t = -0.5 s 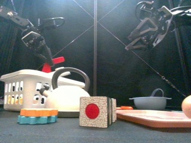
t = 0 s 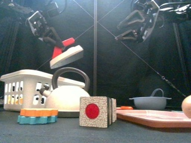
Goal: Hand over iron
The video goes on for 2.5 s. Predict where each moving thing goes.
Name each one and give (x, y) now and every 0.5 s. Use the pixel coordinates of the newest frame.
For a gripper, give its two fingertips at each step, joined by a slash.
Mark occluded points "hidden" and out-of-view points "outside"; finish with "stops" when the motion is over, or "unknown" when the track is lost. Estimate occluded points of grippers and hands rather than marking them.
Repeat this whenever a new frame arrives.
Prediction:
toy iron with red handle: (66, 55) (80, 44) (82, 45) (84, 47) (85, 48) (84, 48)
left gripper: (64, 49)/(62, 47) (76, 37)/(74, 36) (78, 38)/(76, 37) (80, 39)/(78, 39) (81, 38)/(78, 37) (81, 36)/(77, 35)
right gripper: (117, 27)/(115, 39) (98, 22)/(98, 33) (91, 27)/(91, 35) (83, 31)/(85, 37) (80, 34)/(82, 38) (81, 35)/(82, 38)

